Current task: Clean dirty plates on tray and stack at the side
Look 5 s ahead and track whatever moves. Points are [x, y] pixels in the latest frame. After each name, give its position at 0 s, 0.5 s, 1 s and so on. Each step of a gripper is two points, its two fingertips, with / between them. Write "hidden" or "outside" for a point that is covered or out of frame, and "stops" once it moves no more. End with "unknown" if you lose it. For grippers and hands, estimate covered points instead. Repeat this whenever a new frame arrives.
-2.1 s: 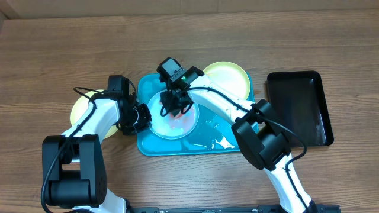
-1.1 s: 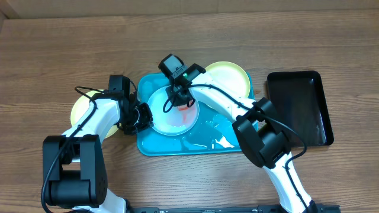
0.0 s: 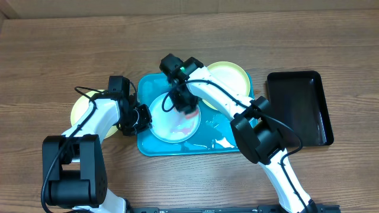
light blue plate: [175, 117] [174, 117] [169, 115] [165, 114] [160, 112] [152, 98] [153, 93] [167, 99] [131, 107] [97, 120] [98, 114]
red and green sponge: [189, 110] [171, 120] [196, 96] [221, 72] [246, 48] stops
robot's left gripper: [150, 127]/[150, 127] [150, 127]/[150, 127] [150, 127]/[150, 127] [139, 122]/[139, 122] [132, 117]/[132, 117] [130, 106]/[130, 106] [135, 98]/[135, 98] [146, 105]/[146, 105] [111, 117]/[111, 117] [75, 136]/[75, 136] [74, 137]/[83, 125]
robot's right gripper: [189, 109]/[189, 109] [168, 121]/[168, 121] [190, 112]/[191, 112] [224, 64]/[224, 64] [252, 56]/[252, 56] stops

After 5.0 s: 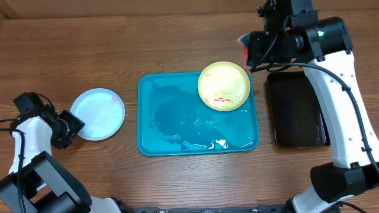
yellow plate: [224, 86] [224, 86] [224, 86] [222, 90] [220, 94] [212, 99] [204, 104] [196, 108] [192, 107] [196, 96] [196, 98]
red and green sponge: [245, 50] [245, 51] [245, 53] [245, 54] [245, 54] [245, 55] [245, 55] [245, 56] [236, 66] [211, 90] [212, 97]
robot's left gripper: [74, 137]/[83, 125] [99, 98]/[117, 88] [183, 74]/[203, 75] [194, 77]/[205, 78] [196, 86]/[196, 86] [161, 112]/[171, 112] [169, 87]/[181, 92] [176, 96]/[176, 96] [167, 112]/[167, 112] [172, 102]/[173, 102] [172, 108]/[172, 108]
robot's right gripper: [251, 58]/[251, 58] [251, 58]/[251, 58] [251, 61]/[251, 61] [251, 62]/[251, 62] [251, 62]/[252, 62] [251, 61]/[251, 62] [251, 63]/[252, 63] [252, 63]/[252, 63] [237, 73]/[237, 73] [214, 94]/[214, 94] [214, 100]/[214, 100]

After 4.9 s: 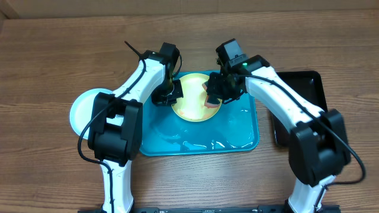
yellow plate: [196, 97] [197, 101] [198, 102] [201, 106] [202, 107] [202, 106] [201, 100] [199, 98] [197, 100] [189, 100] [179, 96]
red and green sponge: [211, 95] [214, 102] [209, 102] [202, 109] [214, 102] [199, 115] [213, 103] [205, 98] [206, 107] [218, 79] [254, 52]
robot's left gripper: [172, 106]/[172, 106] [174, 112]/[174, 112] [176, 113]/[176, 113] [179, 115]/[179, 115] [179, 115]/[179, 115] [178, 111]/[178, 111] [178, 110]/[178, 110] [177, 109]/[177, 109] [176, 109]/[176, 109] [164, 104]/[165, 104] [154, 97]/[154, 97]
robot's right gripper: [213, 98]/[213, 98] [217, 102]/[217, 102] [207, 104]/[207, 104] [207, 116]/[207, 116] [219, 101]/[219, 101] [193, 120]/[193, 120] [220, 103]/[220, 103] [197, 99]/[197, 99] [216, 110]/[216, 109] [221, 77]/[221, 77] [258, 58]/[258, 58]

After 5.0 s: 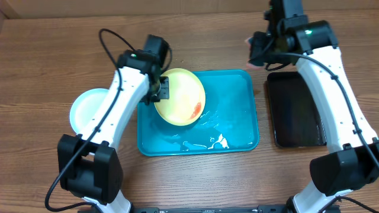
yellow plate: [179, 96] [170, 105] [177, 90] [168, 86] [150, 90] [132, 97] [115, 106] [101, 112] stops
red and green sponge: [254, 52] [270, 53] [270, 53] [270, 54] [271, 55] [272, 57] [275, 60] [282, 66] [300, 92] [290, 99] [289, 99]
robot's left gripper: [154, 97]/[154, 97] [150, 100]/[150, 100] [159, 86]/[159, 86] [161, 90]/[161, 90] [137, 100]/[137, 100] [91, 118]/[91, 118] [79, 135]/[81, 131] [84, 125]/[98, 111] [114, 103]/[137, 96] [131, 96]/[159, 93] [130, 96]/[158, 93]
robot's right gripper: [258, 58]/[258, 58] [272, 58]/[272, 58] [272, 58]/[272, 58] [272, 59]/[272, 59] [272, 60]/[272, 60] [272, 60]/[272, 60] [272, 60]/[272, 60] [286, 69]/[287, 69] [301, 93]/[301, 93] [288, 100]/[296, 100] [284, 75]/[316, 80]

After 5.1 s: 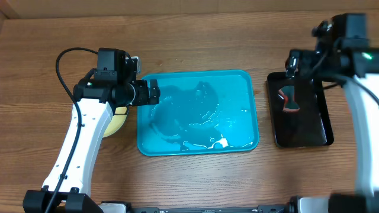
robot's left gripper: [130, 96]/[158, 93] [130, 96]/[158, 93] [130, 96]/[158, 92] [130, 96]/[158, 93] [130, 96]/[158, 93] [130, 96]/[158, 93] [130, 96]/[158, 93] [130, 96]/[158, 93] [104, 80]/[139, 81] [103, 114]/[136, 115] [106, 121]/[139, 124]
robot's right gripper: [285, 68]/[318, 74] [285, 76]/[320, 80] [279, 58]/[314, 57] [275, 97]/[309, 90] [264, 123]/[294, 114] [261, 127]/[290, 119] stops

